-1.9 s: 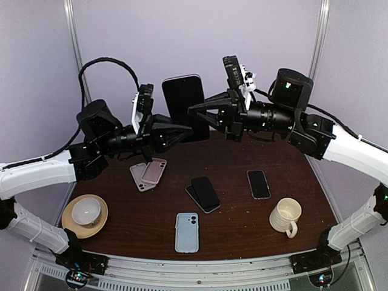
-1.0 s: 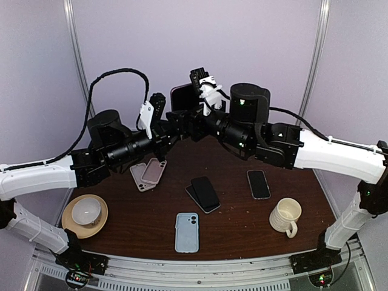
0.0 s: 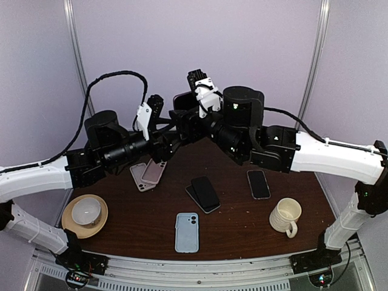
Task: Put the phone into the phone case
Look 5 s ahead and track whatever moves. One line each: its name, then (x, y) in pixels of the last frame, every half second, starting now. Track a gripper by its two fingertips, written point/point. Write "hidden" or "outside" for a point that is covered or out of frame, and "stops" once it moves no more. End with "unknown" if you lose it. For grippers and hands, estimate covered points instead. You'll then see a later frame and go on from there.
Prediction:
black-screen phone with pink edge: (191, 116) (212, 153) (226, 166) (231, 171) (221, 183) (190, 210) (192, 221) (192, 227) (192, 230) stops
robot's left gripper: (175, 122)/(188, 135) (160, 184)/(168, 195) (161, 228)/(165, 241) (180, 236)/(182, 249) (150, 174)/(166, 193) (122, 165)/(142, 181) stops
robot's right gripper: (172, 112)/(195, 103) (198, 149)/(219, 141) (212, 161)/(233, 155) (217, 164)/(238, 159) (203, 177)/(225, 170) (174, 206)/(196, 200) (176, 218)/(196, 211) (177, 222)/(197, 215) (178, 224)/(198, 218) stops

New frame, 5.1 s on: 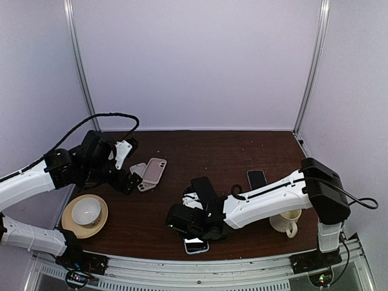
robot's left gripper: (121, 165)/(141, 181) (121, 165)/(141, 181) (121, 165)/(141, 180) (121, 165)/(141, 181) (121, 165)/(141, 181) (121, 165)/(141, 181) (121, 165)/(141, 181) (121, 165)/(141, 181) (121, 165)/(141, 181) (123, 166)/(142, 182) (157, 205)/(165, 217)
robot's right gripper: (181, 223)/(200, 220) (183, 224)/(202, 220) (182, 223)/(201, 219) (180, 221)/(199, 218) (181, 221)/(200, 218) (184, 219)/(203, 216) (182, 220)/(201, 215) (179, 223)/(199, 218) (178, 223)/(199, 216) (192, 220)/(204, 216) (204, 236)/(211, 234)

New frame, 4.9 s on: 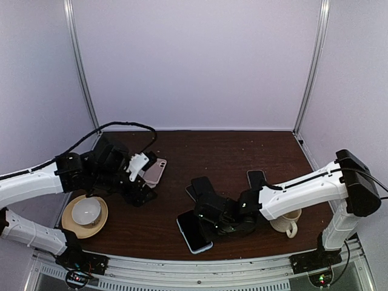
robot's left gripper: (144, 184)/(156, 197) (160, 225)/(165, 235) (161, 224)/(167, 234) (160, 213)/(167, 228) (147, 182)/(162, 198) (148, 185)/(163, 201) (148, 186)/(163, 202) (148, 187)/(163, 203) (148, 186)/(163, 202) (148, 187)/(163, 203) (162, 219)/(168, 228)
robot's right gripper: (201, 232)/(209, 229) (204, 238)/(208, 236) (205, 239)/(208, 237) (198, 240)/(219, 228) (185, 237)/(210, 226) (185, 241)/(209, 230) (184, 244)/(208, 232) (187, 242)/(206, 233) (187, 242)/(206, 232) (187, 244)/(210, 231) (200, 234)/(215, 228)

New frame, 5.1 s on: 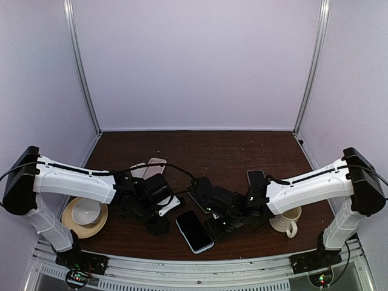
black-screen phone with pink edge: (195, 230) (195, 230) (195, 230) (195, 230) (195, 230) (194, 231) (194, 232) (198, 231) (196, 217) (192, 207) (188, 200)
light blue phone case: (195, 232) (195, 232) (195, 232) (195, 232) (195, 232) (194, 232) (194, 233) (198, 233) (196, 218) (192, 208) (188, 201)
robot's left gripper: (161, 223)/(167, 232) (164, 227)/(170, 235) (165, 225)/(171, 234) (161, 219)/(168, 228) (159, 215)/(167, 225) (157, 213)/(165, 222) (156, 212)/(165, 222) (156, 208)/(166, 219) (163, 198)/(178, 210) (167, 192)/(179, 199) (174, 192)/(180, 197)
robot's right gripper: (205, 235)/(216, 231) (210, 238)/(210, 238) (208, 238)/(210, 237) (197, 239)/(208, 232) (184, 242)/(207, 230) (184, 243)/(205, 232) (186, 243)/(205, 232) (191, 242)/(210, 231) (193, 229)/(212, 217) (183, 220)/(203, 205) (181, 216)/(201, 200)

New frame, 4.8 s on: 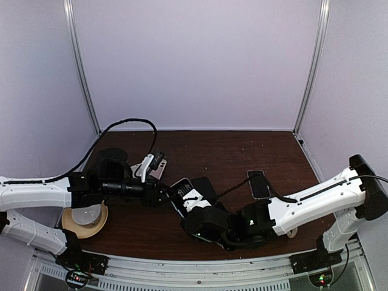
black-screen phone with pink edge: (190, 200) (186, 199) (185, 219) (185, 229) (185, 229) (188, 225) (190, 220) (192, 218) (193, 217) (196, 212) (199, 187)
light blue phone case: (189, 201) (185, 200) (185, 219) (185, 228) (185, 229) (188, 224) (190, 219) (192, 216) (193, 215) (196, 210) (199, 185)
robot's left gripper: (173, 190)/(180, 195) (177, 196)/(178, 197) (179, 219)/(181, 222) (180, 224)/(181, 228) (181, 223)/(183, 229) (182, 225)/(183, 228) (180, 228)/(180, 231) (185, 204)/(185, 208) (188, 212)/(187, 217) (189, 206)/(188, 210) (188, 184)/(187, 215)
robot's right gripper: (183, 218)/(203, 203) (180, 215)/(200, 199) (187, 229)/(209, 207) (184, 211)/(209, 192) (182, 211)/(206, 196) (180, 212)/(204, 197) (201, 217)/(215, 191) (207, 233)/(208, 204) (207, 229)/(206, 216) (206, 218)/(206, 216) (207, 195)/(207, 193)

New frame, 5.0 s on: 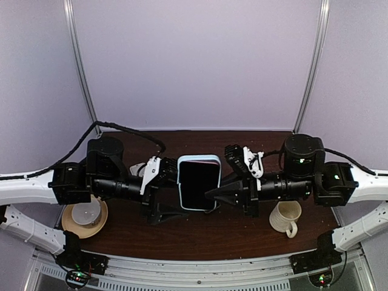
black-screen phone with pink edge: (199, 185) (199, 181) (195, 178) (195, 179) (196, 187) (197, 199) (196, 198) (195, 192) (197, 184) (205, 175) (230, 170)
light blue phone case: (199, 183) (199, 179) (195, 175) (195, 176) (196, 185) (197, 197) (196, 197) (195, 191) (197, 183) (205, 174) (230, 170)
robot's left gripper: (188, 185)/(188, 214) (193, 197)/(193, 201) (191, 196)/(191, 200) (191, 196)/(191, 200) (188, 206)/(188, 210) (187, 213)/(187, 217) (191, 199)/(190, 214) (191, 200)/(191, 204) (190, 192)/(190, 196) (170, 161)/(185, 184) (144, 152)/(165, 166)
robot's right gripper: (206, 193)/(206, 192) (205, 191)/(205, 188) (206, 213)/(207, 197) (206, 203)/(206, 202) (214, 195)/(216, 172) (201, 189)/(201, 183) (200, 190)/(201, 188) (206, 200)/(207, 178) (206, 194)/(206, 193) (217, 176)/(218, 176) (237, 171)/(238, 171)

